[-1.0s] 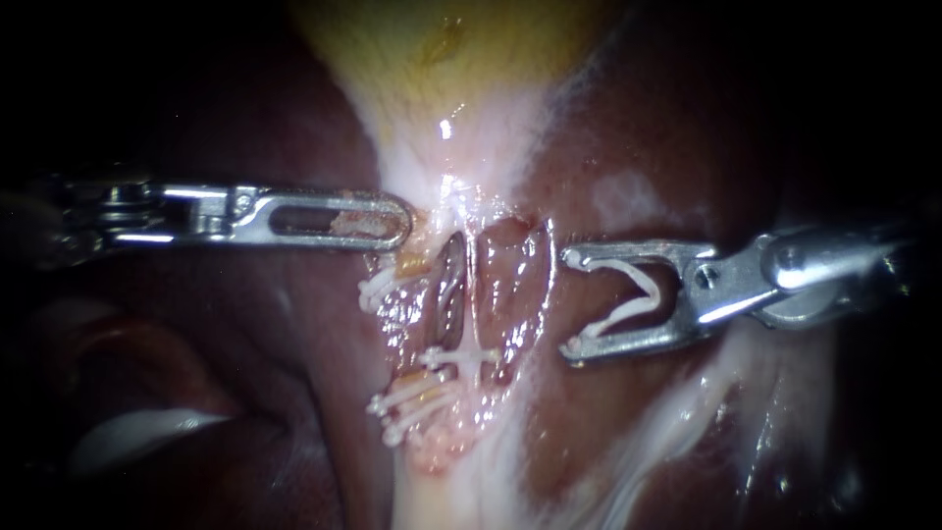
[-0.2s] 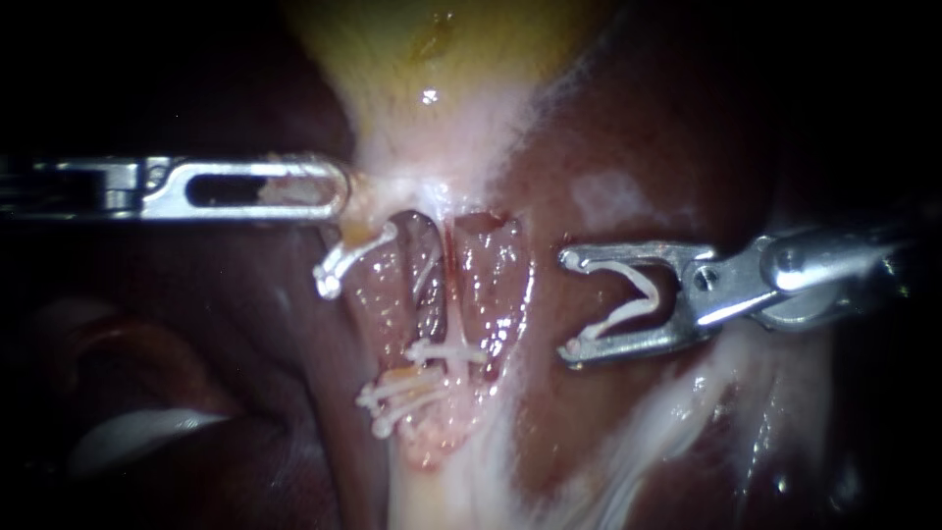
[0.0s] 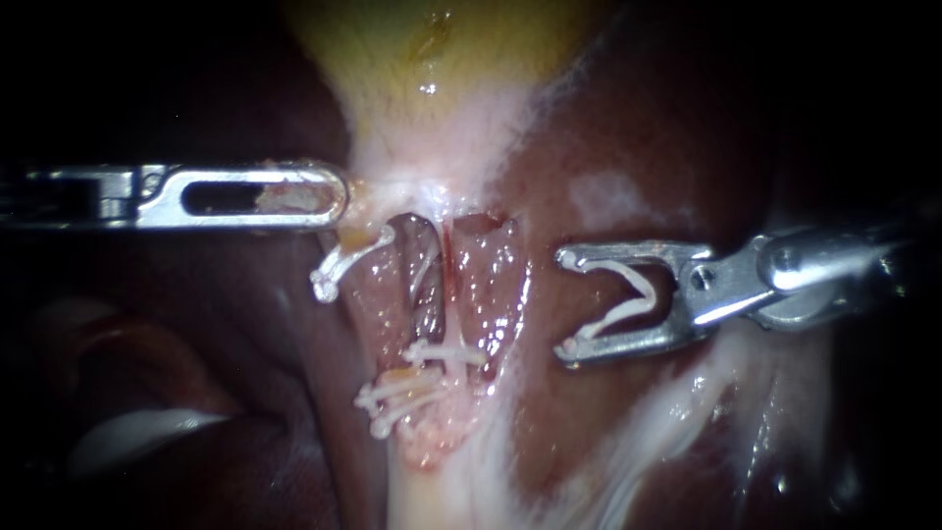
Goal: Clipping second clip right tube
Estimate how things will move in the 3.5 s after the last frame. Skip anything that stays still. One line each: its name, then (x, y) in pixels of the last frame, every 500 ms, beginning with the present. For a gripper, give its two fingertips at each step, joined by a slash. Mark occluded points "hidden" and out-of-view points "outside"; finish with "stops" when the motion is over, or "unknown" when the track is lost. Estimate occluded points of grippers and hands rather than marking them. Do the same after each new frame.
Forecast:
white surgical clip: (611, 302) (580, 299) (533, 309) (495, 315) (461, 327) (439, 351) (429, 362) (436, 354)
right gripper: (558, 256)/(556, 355) (533, 255)/(524, 349) (493, 271)/(475, 358) (468, 278)/(438, 356) (424, 293)/(408, 365) (396, 322)/(386, 390) (382, 338)/(376, 399) (388, 341)/(386, 373)

